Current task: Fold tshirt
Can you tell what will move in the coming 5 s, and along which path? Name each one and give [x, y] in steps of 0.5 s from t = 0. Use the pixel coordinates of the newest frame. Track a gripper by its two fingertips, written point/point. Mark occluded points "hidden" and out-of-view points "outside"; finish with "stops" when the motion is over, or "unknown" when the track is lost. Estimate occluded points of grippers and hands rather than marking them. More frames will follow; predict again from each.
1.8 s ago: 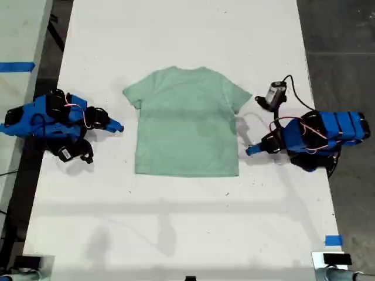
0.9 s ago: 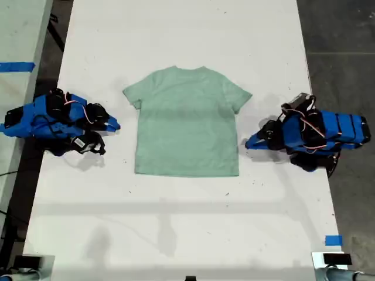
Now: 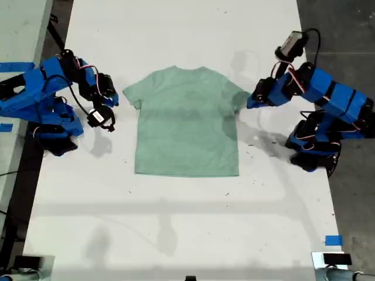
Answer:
left gripper: [115, 105]/[118, 104] [120, 82]/[122, 81] [120, 78]/[122, 77] [121, 79]/[123, 77] [122, 79]/[124, 78] [122, 80]/[124, 78] [123, 81]/[126, 80] [124, 83]/[127, 80] [123, 83]/[131, 82] [124, 85]/[141, 85] [131, 89]/[150, 88]
right gripper: [248, 108]/[247, 107] [249, 78]/[247, 77] [255, 71]/[236, 67] [254, 89]/[233, 88] [252, 94]/[239, 93] [244, 90]/[242, 89] [214, 90]/[211, 88] [206, 90]/[194, 88] [220, 91]/[200, 88] [236, 92]/[220, 89] [238, 95]/[223, 93]

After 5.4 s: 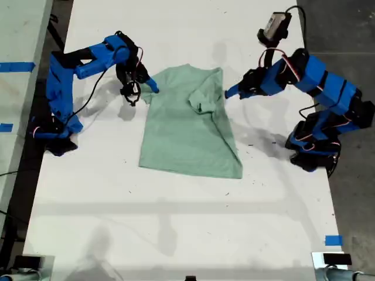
green t-shirt: [189, 122] [180, 120] [176, 118] [179, 119] [181, 119] [181, 119] [181, 119] [181, 119] [181, 119] [182, 120] [184, 121]
left gripper: [137, 93]/[158, 91] [137, 90]/[146, 89] [143, 90]/[146, 89] [160, 93]/[163, 93] [162, 93]/[171, 92] [144, 87]/[166, 85] [133, 113]/[161, 114] [123, 125]/[151, 128] [119, 127]/[147, 130] stops
right gripper: [240, 98]/[226, 95] [244, 102]/[230, 99] [246, 105]/[232, 102] [247, 106]/[233, 103] [248, 108]/[234, 106] [248, 112]/[234, 111] [248, 121]/[233, 120] [243, 131]/[224, 133] [236, 142]/[220, 144] [226, 144]/[216, 145] [216, 144]/[211, 143]

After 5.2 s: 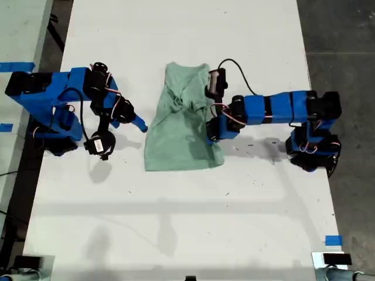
left gripper: [118, 127]/[145, 130] [118, 128]/[145, 131] [120, 129]/[146, 133] [128, 135]/[149, 138] [137, 141]/[152, 142] [144, 141]/[153, 142] [148, 133]/[152, 133] [169, 136]/[171, 136] [162, 137]/[178, 139] [136, 141]/[156, 144] [114, 145]/[137, 149]
right gripper: [212, 143]/[209, 143] [208, 143]/[193, 143] [207, 142]/[181, 143] [214, 139]/[189, 140] [221, 136]/[197, 137] [226, 134]/[203, 135] [227, 135]/[206, 135] [227, 134]/[208, 133] [228, 135]/[208, 135] [234, 146]/[213, 147] [238, 157]/[215, 159]

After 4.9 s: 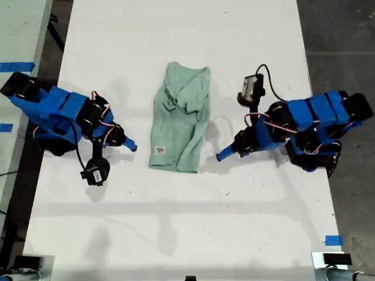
green t-shirt: [180, 118] [180, 118] [180, 118] [181, 117] [181, 131] [182, 144] [185, 123] [188, 111] [188, 108] stops
left gripper: [112, 145]/[135, 149] [121, 144]/[147, 149] [139, 147]/[163, 152] [154, 150]/[165, 153] [156, 164]/[158, 164] [153, 171]/[156, 171] [160, 127]/[162, 127] [166, 93]/[172, 93] [149, 80]/[168, 84] [118, 104]/[136, 105] [114, 126]/[122, 125]
right gripper: [241, 156]/[218, 158] [227, 159]/[203, 162] [211, 160]/[191, 164] [196, 161]/[187, 162] [196, 174]/[193, 173] [204, 180]/[201, 179] [209, 129]/[206, 128] [217, 101]/[211, 100] [232, 97]/[211, 98] [253, 120]/[238, 119] [254, 145]/[248, 144]

